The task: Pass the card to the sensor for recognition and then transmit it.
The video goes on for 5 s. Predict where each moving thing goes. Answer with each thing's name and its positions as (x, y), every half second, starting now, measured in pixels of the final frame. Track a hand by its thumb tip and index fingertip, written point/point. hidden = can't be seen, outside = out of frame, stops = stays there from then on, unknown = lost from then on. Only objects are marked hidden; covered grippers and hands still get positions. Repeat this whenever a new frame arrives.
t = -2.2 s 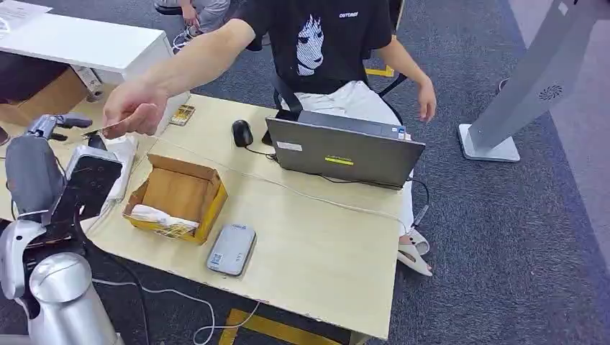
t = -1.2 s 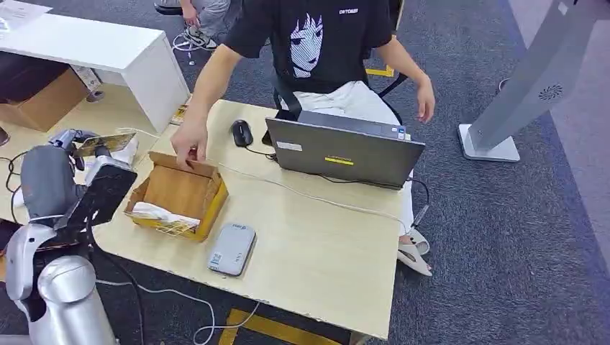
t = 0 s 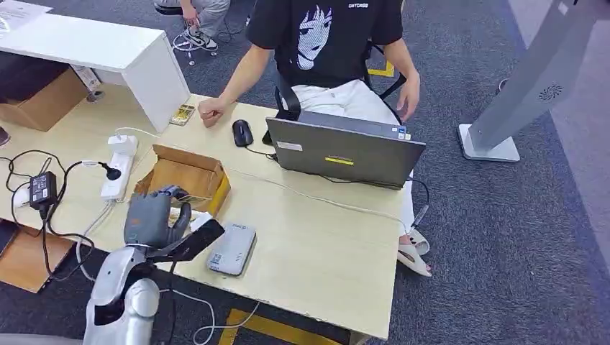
yellow printed card: (193, 197) (231, 218) (240, 232) (233, 248) (224, 251) (221, 250) (219, 248) (215, 232) (198, 179) (177, 152) (172, 136)
five-fingered robot hand: (186, 204)/(185, 194) (227, 221)/(227, 212) (238, 235)/(237, 227) (231, 252)/(230, 243) (222, 255)/(222, 247) (219, 254)/(219, 245) (217, 253)/(216, 244) (212, 236)/(211, 227) (188, 185)/(188, 176) (169, 157)/(168, 149) (165, 152)/(164, 132)
human hand on the left: (203, 114)/(205, 122) (202, 114)/(205, 122) (202, 114)/(205, 122) (202, 114)/(205, 122) (202, 114)/(205, 122) (203, 115)/(205, 122) (204, 115)/(206, 123) (204, 116)/(206, 123) (195, 134)/(185, 159) (177, 149)/(166, 147) (173, 130)/(160, 130)
human hand on the right: (398, 109)/(403, 120) (398, 109)/(403, 120) (399, 109)/(404, 120) (400, 109)/(406, 120) (400, 109)/(406, 120) (401, 109)/(406, 121) (401, 109)/(405, 121) (402, 111)/(407, 122) (410, 117)/(413, 127) (414, 115)/(417, 123) (412, 111)/(416, 120)

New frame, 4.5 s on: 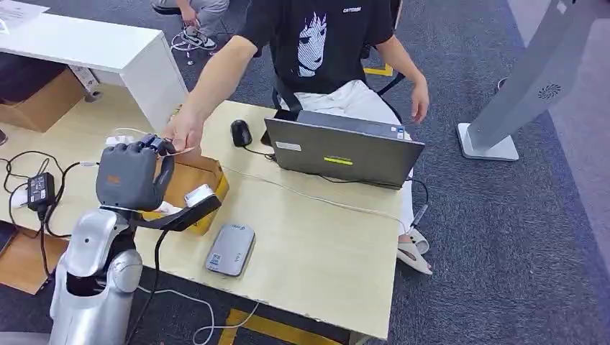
yellow printed card: (177, 152) (172, 136) (191, 112) (214, 117) (221, 121) stops
five-fingered robot hand: (169, 157)/(168, 149) (165, 152)/(164, 132) (175, 182)/(161, 127) (139, 208)/(111, 140) (117, 212)/(84, 144) (113, 212)/(80, 145) (120, 237)/(107, 175) (144, 260)/(145, 200) (159, 257)/(161, 200) (168, 246)/(171, 191) (169, 251)/(173, 197)
human hand on the left: (177, 149)/(166, 147) (173, 130)/(160, 130) (192, 107)/(181, 109) (214, 112)/(203, 116) (217, 114)/(207, 120) (217, 114)/(207, 120) (216, 115)/(207, 120) (215, 115)/(207, 120) (214, 115)/(207, 120) (210, 112)/(199, 114) (202, 159)/(179, 167)
human hand on the right: (414, 115)/(417, 123) (412, 111)/(416, 120) (405, 106)/(407, 114) outside outside outside outside outside outside outside (375, 11)/(380, 2)

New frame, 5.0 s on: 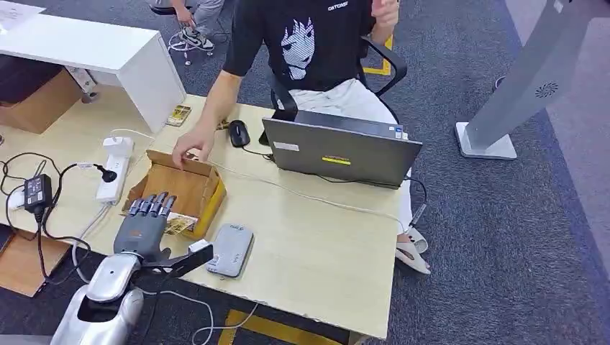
yellow printed card: (178, 224) (178, 224) (178, 224) (176, 223) (170, 215) (164, 185) (156, 161) (151, 144) (162, 124) (197, 110) (211, 109)
five-fingered robot hand: (169, 251)/(173, 197) (164, 238)/(165, 215) (160, 232)/(161, 219) (159, 228)/(160, 219) (155, 215)/(156, 206) (147, 183)/(149, 173) (137, 159)/(138, 150) (130, 143)/(132, 134) (136, 149)/(131, 117) (143, 160)/(128, 101) (132, 170)/(114, 93)
human hand on the left: (202, 159)/(179, 167) (201, 158)/(175, 168) (143, 172)/(137, 179) (149, 171)/(144, 179) (152, 133)/(148, 139) (164, 121)/(159, 128) (166, 128)/(156, 142) (161, 131)/(152, 139) (161, 118)/(152, 122) (190, 103)/(182, 107) (204, 99)/(200, 106)
human hand on the right: (375, 11)/(380, 2) (419, 74)/(430, 78) (415, 85)/(421, 86) (410, 92)/(416, 94) (405, 97)/(410, 99) (404, 99)/(408, 102) (406, 98)/(410, 103) (406, 98)/(410, 104) (405, 98)/(409, 103) (405, 97)/(408, 102) (405, 103)/(408, 109)

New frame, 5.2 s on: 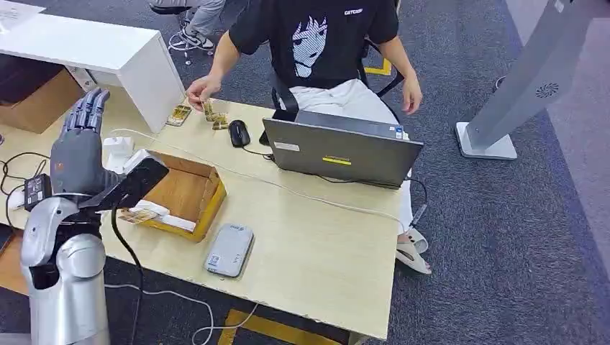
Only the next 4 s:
yellow printed card: (209, 111) (214, 114) (218, 118) stops
human hand on the left: (202, 100)/(199, 109) (190, 148)/(183, 155) (179, 195)/(167, 202) (192, 197)/(178, 203) (242, 130)/(231, 136) (269, 108)/(256, 113) (280, 116)/(263, 121) stops
human hand on the right: (405, 108)/(409, 113) (410, 106)/(414, 110) (415, 103)/(420, 106) (420, 102)/(426, 104) (426, 103)/(432, 105) (428, 96)/(436, 98) (429, 83)/(438, 85) (431, 76)/(441, 78) (429, 75)/(440, 75)

